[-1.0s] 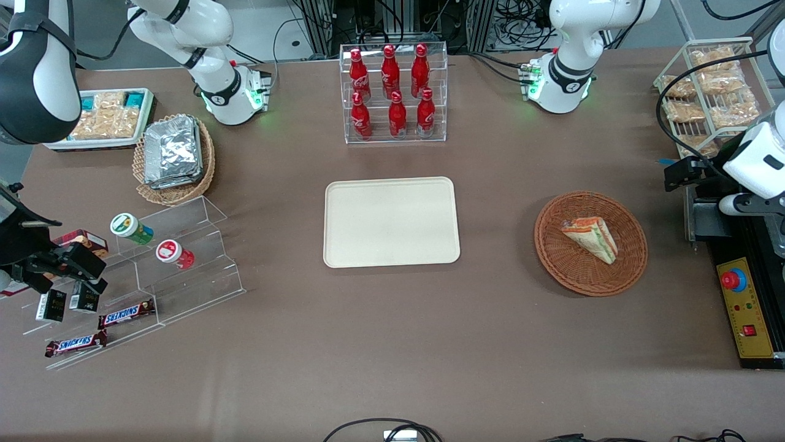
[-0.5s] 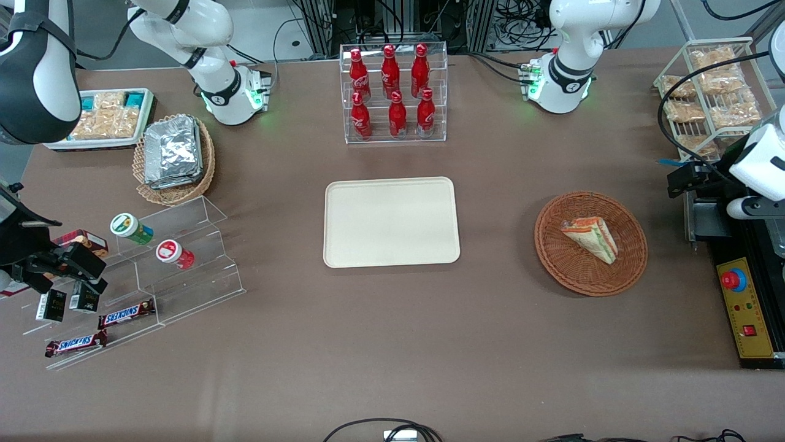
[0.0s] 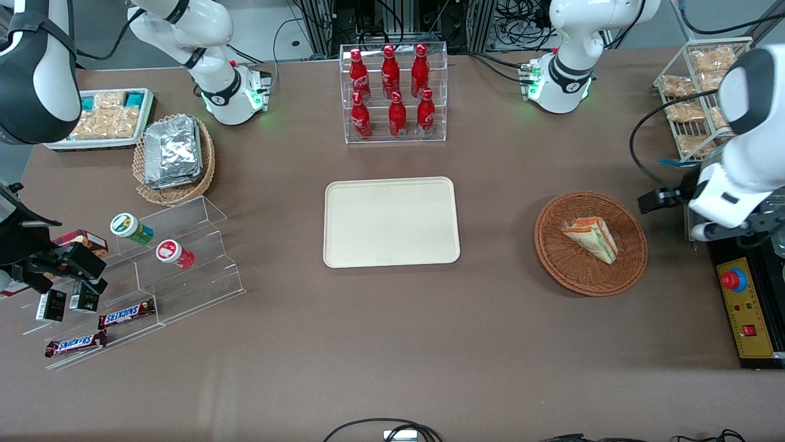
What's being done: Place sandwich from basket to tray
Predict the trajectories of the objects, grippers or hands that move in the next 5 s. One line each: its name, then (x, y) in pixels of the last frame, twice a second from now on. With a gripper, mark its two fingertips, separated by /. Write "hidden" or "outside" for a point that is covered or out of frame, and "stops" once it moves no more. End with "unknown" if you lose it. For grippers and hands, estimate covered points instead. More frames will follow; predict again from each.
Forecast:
wrapped triangular sandwich: (592, 237) (592, 237) (592, 237) (592, 237) (593, 238) (593, 239) (601, 237) (585, 237) (529, 236) (479, 227) (440, 218)
gripper: (643, 209)/(686, 201) (609, 224)/(642, 209) (593, 231)/(619, 212) (582, 238)/(605, 218) (579, 242)/(599, 224) (583, 238)/(591, 230) (594, 234)/(599, 230) (587, 231)/(594, 227) (521, 221)/(528, 219) (463, 209)/(470, 209) (429, 201)/(436, 202)

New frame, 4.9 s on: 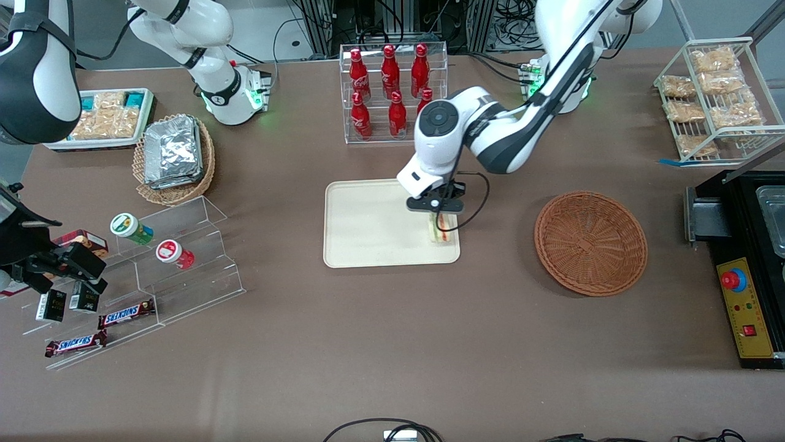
wrapped triangular sandwich: (442, 219) (430, 215) (426, 212) (424, 210) (422, 207) hidden (422, 206) stops
gripper: (433, 202)/(439, 203) (424, 203)/(430, 203) (419, 198)/(425, 198) (419, 197)/(425, 198) (407, 199)/(435, 199) (415, 222)/(450, 215) (462, 249)/(498, 234) (511, 265)/(547, 245) (525, 267)/(561, 246) (557, 272)/(593, 249) (618, 246)/(660, 228)

